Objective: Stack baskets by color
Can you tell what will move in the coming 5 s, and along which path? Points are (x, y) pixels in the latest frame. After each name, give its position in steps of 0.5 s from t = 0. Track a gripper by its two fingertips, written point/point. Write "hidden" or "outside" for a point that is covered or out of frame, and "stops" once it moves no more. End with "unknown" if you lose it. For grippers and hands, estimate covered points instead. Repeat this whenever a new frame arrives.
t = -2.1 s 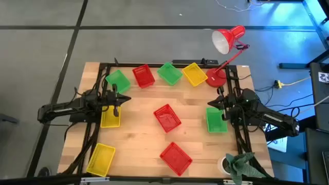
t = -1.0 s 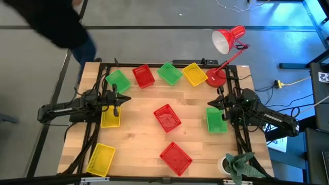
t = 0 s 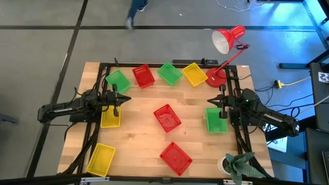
yellow plastic basket: (101, 160) (101, 160) (101, 160) (101, 160) (101, 160) (101, 160) (101, 160) (101, 160) (101, 160) (100, 160) (102, 153)
robot's left gripper: (131, 99)/(131, 99) (131, 96)/(131, 96) (124, 86)/(124, 86) (119, 93)/(119, 93) (119, 99)/(119, 99) (114, 108)/(117, 108) (114, 124)/(116, 124) (112, 149)/(115, 149) (111, 157)/(114, 158) (111, 156)/(114, 157) (117, 155)/(117, 155)
robot's right gripper: (207, 101)/(207, 100) (208, 101)/(208, 100) (208, 103)/(208, 102) (213, 111)/(213, 111) (216, 112)/(216, 112) stops

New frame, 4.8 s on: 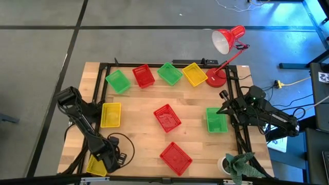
yellow plastic basket: (100, 160) (104, 142) (109, 123) (111, 114) (110, 113) (110, 114) (114, 117) (117, 119) stops
yellow plastic basket: (111, 115) (111, 115) (111, 115) (111, 115) (111, 115) (112, 115) (115, 118) stops
robot's left gripper: (113, 157)/(114, 157) (119, 141)/(119, 141) (122, 115)/(122, 115) (121, 111)/(121, 111) (116, 110)/(116, 110) (117, 112)/(117, 112) (125, 114)/(125, 114) (127, 114)/(129, 114) (144, 98)/(146, 99) (163, 84)/(163, 86) (163, 79)/(163, 82)
robot's right gripper: (217, 113)/(217, 113) (216, 114)/(216, 113) (216, 115)/(216, 114) (217, 116)/(217, 115) (217, 116)/(217, 115) (217, 116)/(217, 115) (217, 116)/(217, 115) (217, 116)/(217, 115) (219, 108)/(219, 108) (214, 97)/(214, 97) (216, 87)/(216, 87)

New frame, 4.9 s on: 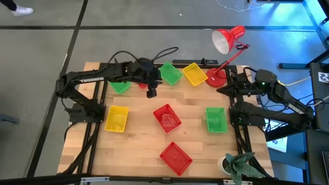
yellow plastic basket: (195, 74) (195, 74) (195, 74) (195, 74) (195, 74) (195, 74) (195, 74) (195, 74) (194, 74) (190, 77) (182, 81)
robot's left gripper: (163, 80)/(163, 82) (160, 78)/(161, 81) (158, 78)/(158, 80) (155, 76)/(155, 79) (153, 75)/(154, 78) (153, 75)/(153, 78) (153, 76)/(153, 78) (153, 76)/(153, 78) (153, 76)/(153, 78) (153, 75)/(153, 77) (155, 77)/(154, 80)
robot's right gripper: (216, 90)/(216, 89) (209, 79)/(209, 79) (199, 77)/(200, 75) (193, 80)/(195, 78) (190, 84)/(192, 81) (189, 82)/(192, 79) (190, 81)/(193, 78) (189, 80)/(192, 78) (190, 83)/(192, 81) (195, 78)/(195, 78) (191, 84)/(191, 84)

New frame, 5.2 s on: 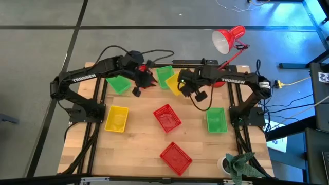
yellow plastic basket: (178, 83) (176, 84) (177, 84) (177, 85) (178, 85) (178, 85) (177, 85) (174, 85) (165, 79) (149, 89) (131, 104)
robot's left gripper: (159, 83)/(158, 85) (167, 91)/(166, 93) (168, 90)/(166, 92) (168, 88)/(166, 90) (168, 90)/(168, 90) (168, 90)/(168, 90) (167, 92)/(167, 92) (166, 93)/(166, 93) (159, 91)/(159, 91) (143, 94)/(143, 94) (130, 117)/(130, 117)
robot's right gripper: (189, 87)/(189, 87) (187, 89)/(187, 89) (187, 89)/(187, 89) (186, 90)/(186, 90) (186, 90)/(186, 90) (183, 90)/(182, 89) (183, 91)/(183, 91) (183, 91)/(182, 88) (189, 94)/(187, 90) (204, 94)/(202, 89) (210, 93)/(207, 88)

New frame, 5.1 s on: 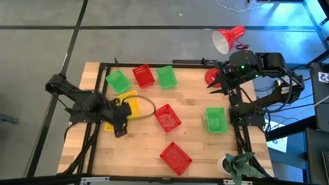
yellow plastic basket: (127, 106) (117, 115) (117, 118) stops
robot's left gripper: (128, 121)/(128, 121) (112, 129)/(112, 129) (111, 131)/(111, 131) (114, 129)/(114, 129) (116, 127)/(116, 129) (118, 127)/(118, 129) (127, 113)/(128, 115) (129, 105)/(130, 107) (127, 105)/(127, 107) (125, 103)/(126, 105) (125, 103)/(126, 105)
robot's right gripper: (209, 94)/(207, 89) (207, 96)/(204, 91) (206, 95)/(204, 90) (206, 95)/(204, 90) (206, 95)/(204, 90) (207, 96)/(204, 91) (198, 99)/(196, 95) (191, 115)/(188, 111) (183, 125)/(180, 122) (176, 130)/(174, 127) (173, 131)/(172, 128)

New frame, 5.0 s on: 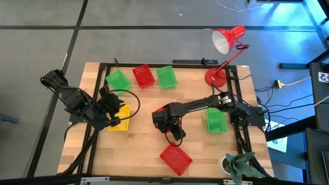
red plastic basket: (167, 119) (166, 115) (159, 98) (150, 78) (144, 68) (144, 73) (146, 75) (151, 79) stops
red plastic basket: (143, 76) (143, 76) (143, 76) (143, 76) (143, 76) (144, 76) (145, 77) (151, 80) stops
robot's left gripper: (125, 103)/(126, 105) (125, 103)/(126, 105) (125, 103)/(126, 105) (126, 95)/(127, 97) (125, 85)/(127, 87) (125, 83)/(126, 84) (125, 82)/(126, 84) (125, 82)/(126, 84) (125, 82)/(126, 84) (125, 85)/(127, 87) (125, 92)/(126, 94)
robot's right gripper: (173, 131)/(172, 128) (168, 130)/(168, 130) (158, 110)/(158, 110) (147, 84)/(147, 84) (144, 80)/(144, 80) (146, 81)/(146, 81) (146, 84)/(146, 84) (153, 89)/(153, 89) (152, 92)/(150, 89) (155, 92)/(153, 89) (166, 109)/(163, 106)

